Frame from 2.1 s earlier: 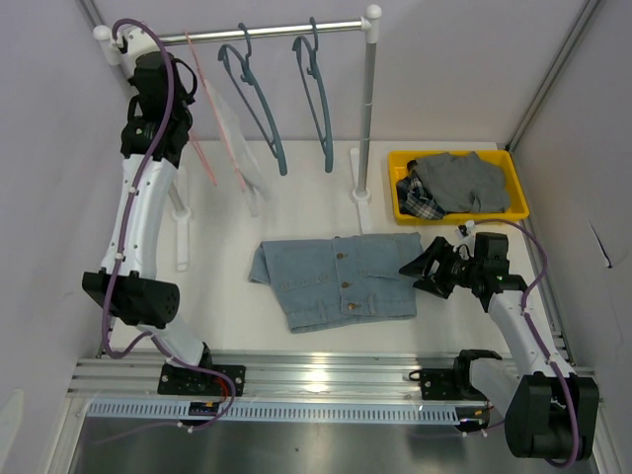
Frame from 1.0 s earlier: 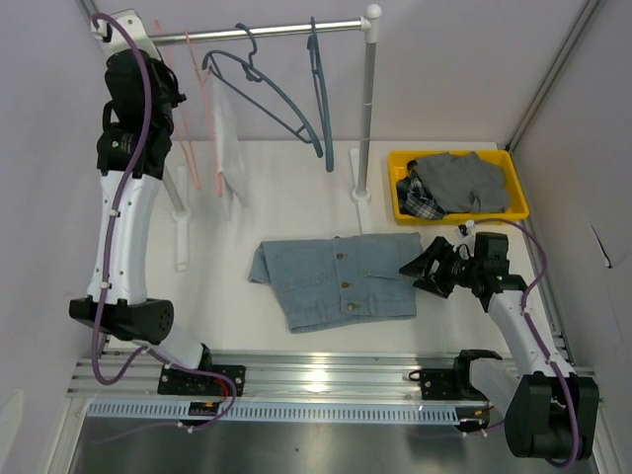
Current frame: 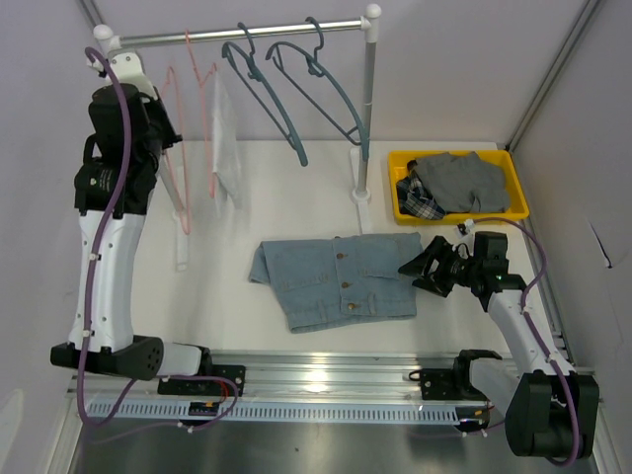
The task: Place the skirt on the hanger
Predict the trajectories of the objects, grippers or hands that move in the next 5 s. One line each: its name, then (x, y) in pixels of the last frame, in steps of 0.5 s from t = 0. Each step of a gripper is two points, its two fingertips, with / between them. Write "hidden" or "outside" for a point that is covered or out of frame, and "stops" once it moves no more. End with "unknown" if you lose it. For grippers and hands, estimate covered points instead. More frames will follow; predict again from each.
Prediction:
pink wire hanger: (174, 142) (176, 154) (166, 157) (182, 141) (312, 177) (353, 261) (360, 303) (359, 316) stops
robot's left gripper: (163, 118)/(163, 118) (169, 128)/(169, 128) (148, 132)/(148, 132) (155, 117)/(155, 117) (312, 167)/(312, 167) (363, 250)/(363, 250) (367, 297)/(367, 297) (372, 307)/(372, 307) stops
robot's right gripper: (400, 269)/(413, 281) (400, 269)/(413, 282) (399, 271)/(413, 284) (398, 271)/(413, 283) (416, 245)/(432, 257) (430, 257)/(448, 270) (417, 291)/(434, 304) (401, 307)/(416, 315) stops

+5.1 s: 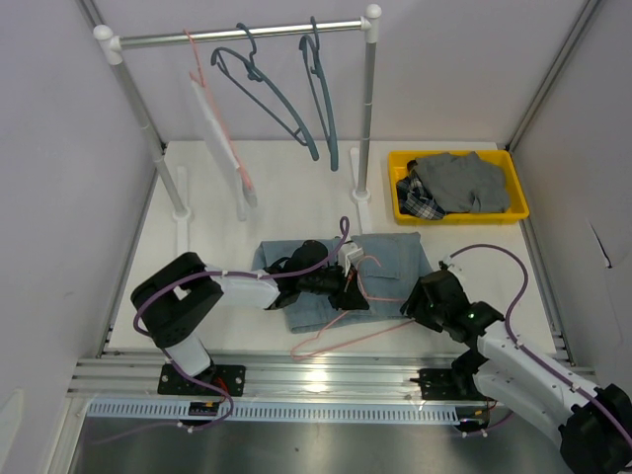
pink wire hanger: (359, 315) (359, 314) (361, 309) (363, 302) (364, 297) (365, 295) (359, 288) (351, 275) (348, 267) stops
blue denim skirt: (342, 280) (342, 280) (344, 280) (347, 279) (350, 279) (352, 280) (354, 280) (355, 280) (355, 277) stops
robot's left gripper: (369, 307)/(369, 307) (368, 305)/(368, 305) (367, 298)/(367, 298) (368, 289)/(368, 289) (371, 287)/(371, 287) (371, 287)/(371, 287) (363, 281)/(363, 281) (350, 268)/(350, 268) (350, 254)/(350, 254) stops
robot's right gripper: (403, 308)/(419, 316) (402, 306)/(417, 313) (412, 296)/(414, 297) (419, 288)/(420, 289) (416, 286)/(418, 287) (417, 281)/(418, 282) (429, 278)/(431, 279) (436, 278)/(437, 279) (428, 284)/(443, 296) (380, 293)/(397, 294) (326, 322)/(345, 312)

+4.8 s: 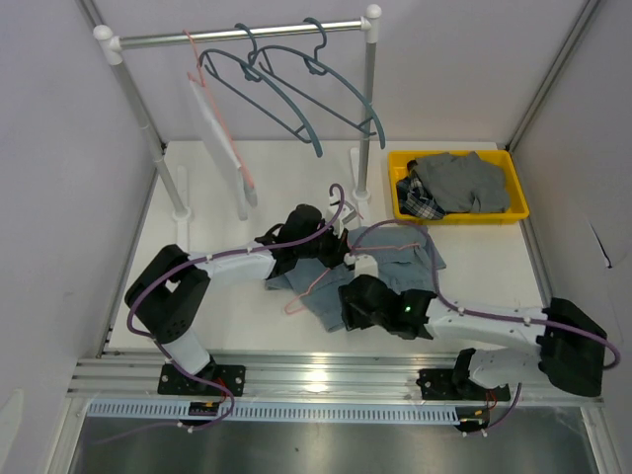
pink wire hanger: (350, 264) (350, 264) (350, 264) (349, 260) (346, 257) (344, 252) (343, 250) (338, 247) (343, 239) (334, 237) (315, 231)
blue denim skirt: (355, 274) (355, 273) (355, 273) (355, 273) (352, 277) (349, 282) (349, 282) (348, 282) (348, 278) (342, 277) (329, 273)
robot's left gripper: (352, 256)/(352, 256) (352, 256)/(352, 256) (352, 254)/(352, 254) (352, 249)/(352, 249) (349, 247)/(349, 247) (348, 241)/(348, 241) (343, 239)/(343, 239) (339, 237)/(339, 237) (347, 230)/(347, 230) (343, 232)/(343, 232) (329, 214)/(329, 214)
robot's right gripper: (344, 315)/(361, 309) (317, 327)/(336, 316) (324, 323)/(325, 322) (325, 335)/(326, 334) (334, 348)/(335, 347) (335, 361)/(337, 360) (339, 363)/(340, 362) (347, 364)/(349, 363) (340, 368)/(351, 360) (345, 345)/(356, 339) (397, 237)/(409, 238)

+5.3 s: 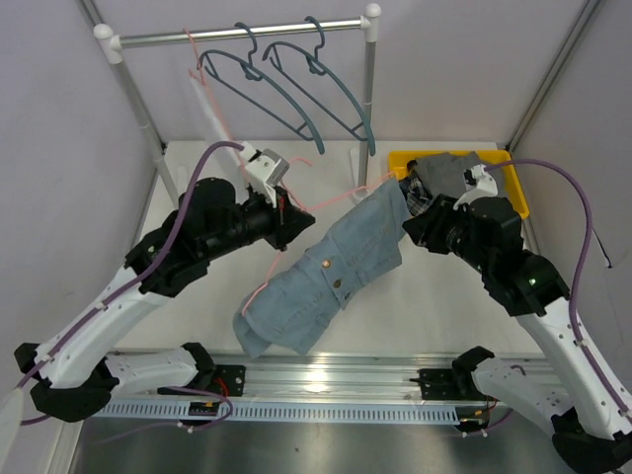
pink wire hanger: (305, 228) (245, 264) (221, 277) (207, 282) (194, 284) (182, 285) (173, 271) (181, 258) (191, 253) (192, 261) (211, 283)
blue denim skirt: (322, 271) (260, 306) (241, 314) (232, 316) (228, 314) (224, 313) (212, 300) (217, 289) (228, 284) (222, 294) (230, 321)
pink hanger with white garment: (223, 140) (223, 140) (223, 140) (223, 140) (223, 140) (222, 140) (219, 139) (217, 138) (216, 138) (209, 137) (211, 139)
robot's left gripper: (312, 218)/(312, 218) (254, 251)/(254, 251) (222, 259)/(222, 259) (213, 264)/(213, 264) (203, 266)/(203, 266) (186, 267)/(186, 267) (160, 255)/(160, 255) (202, 231)/(202, 231) (192, 226)/(192, 226) (190, 235)/(190, 235) (216, 261)/(216, 261)
robot's right gripper: (405, 223)/(416, 225) (392, 222)/(402, 224) (376, 223)/(385, 224) (373, 226)/(381, 227) (372, 229)/(380, 230) (370, 232)/(379, 233) (359, 239)/(367, 239) (360, 239)/(369, 239) (359, 240)/(368, 240) (307, 227)/(320, 221) (214, 188)/(236, 173)

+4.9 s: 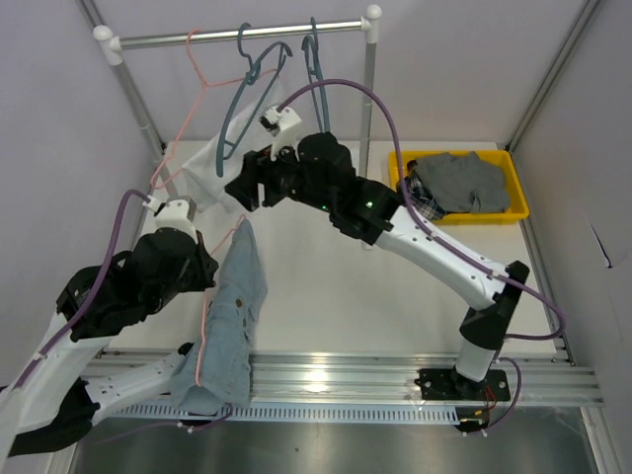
pink wire hanger: (210, 285) (212, 281) (212, 278) (214, 265) (211, 249) (204, 226) (201, 192) (206, 153) (182, 140) (160, 131) (166, 121)
blue denim skirt: (226, 323) (233, 319) (233, 316) (237, 304) (238, 284) (230, 260) (231, 227) (242, 190) (216, 177) (191, 169) (203, 167)
pink hanger with white garment: (213, 138) (211, 139) (213, 139) (210, 138) (210, 138) (212, 138) (217, 138) (210, 139) (184, 142) (161, 144) (167, 143)
robot's left gripper: (215, 262)/(215, 262) (217, 261)/(217, 261) (217, 261)/(217, 261) (221, 240)/(221, 240) (205, 217)/(205, 217) (204, 205)/(204, 205) (212, 168)/(212, 168) (213, 130)/(213, 130) (185, 109)/(185, 109) (163, 105)/(163, 105) (165, 101)/(165, 101)
robot's right gripper: (225, 188)/(246, 175) (170, 178)/(194, 157) (180, 169)/(205, 149) (214, 176)/(240, 160) (237, 153)/(266, 141) (270, 145)/(300, 137) (294, 159)/(324, 150) (308, 159)/(339, 152) (319, 155)/(350, 148) (321, 160)/(352, 152) (326, 163)/(358, 155)

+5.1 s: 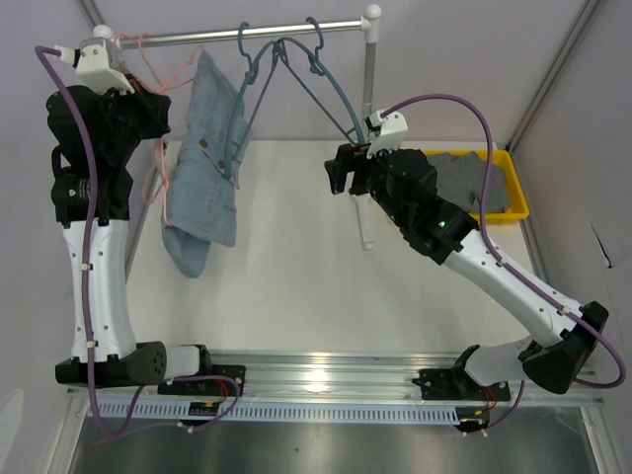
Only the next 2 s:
pink wire hanger: (167, 118) (173, 102) (193, 99) (194, 109) (195, 114)
blue denim skirt: (205, 167) (203, 156) (220, 149) (219, 157) (214, 164)
pink hanger with white garment: (169, 143) (164, 140) (183, 141) (171, 143) (175, 144)
robot's left gripper: (166, 97)/(166, 97) (177, 73)/(177, 73) (203, 75)/(203, 75) (188, 83)/(208, 81) (180, 83)/(209, 84)
robot's right gripper: (328, 162)/(359, 155) (330, 160)/(362, 153) (332, 159)/(364, 152) (331, 163)/(363, 156) (347, 176)/(381, 171)

